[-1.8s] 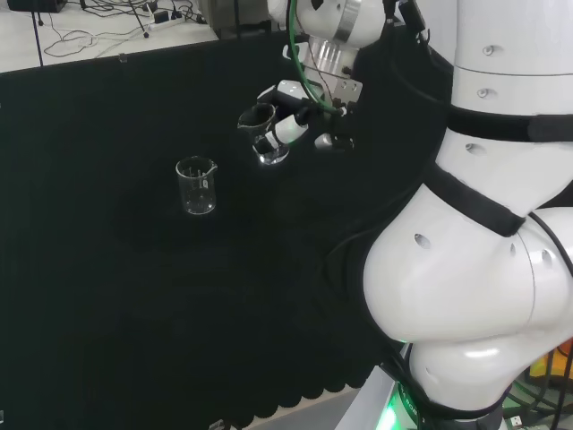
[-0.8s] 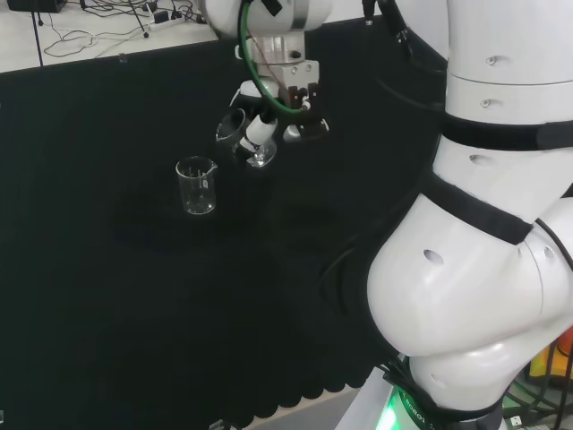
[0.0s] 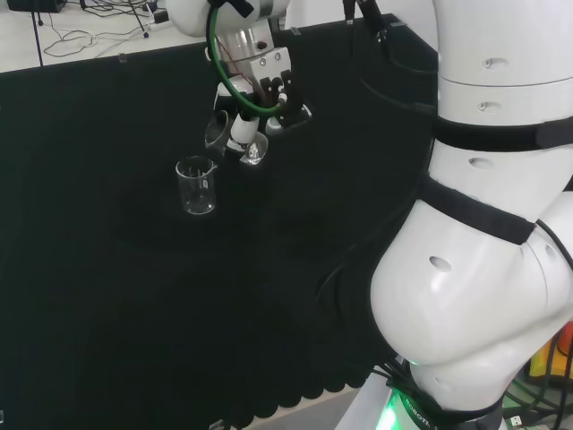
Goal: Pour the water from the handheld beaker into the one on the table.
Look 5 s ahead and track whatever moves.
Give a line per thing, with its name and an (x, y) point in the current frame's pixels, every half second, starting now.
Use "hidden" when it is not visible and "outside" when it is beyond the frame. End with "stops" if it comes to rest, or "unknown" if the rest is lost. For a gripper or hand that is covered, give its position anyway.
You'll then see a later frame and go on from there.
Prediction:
clear glass beaker: (235, 140) (232, 141) (227, 142) (227, 142) (226, 141) (224, 141) stops
robot's hand: (225, 146) (222, 149) (216, 151) (218, 150) (219, 150) (216, 149) stops

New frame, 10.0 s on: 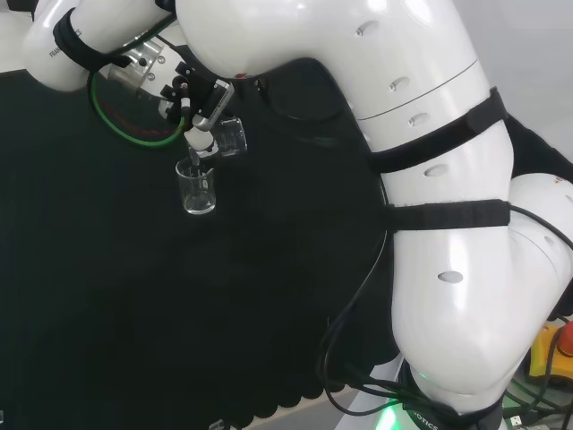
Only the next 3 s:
clear glass beaker: (218, 141) (218, 140) (221, 138) (222, 135) (225, 132) (229, 130) (231, 126)
robot's hand: (211, 148) (211, 147) (215, 146) (215, 143) (217, 136) (220, 136) (221, 133)

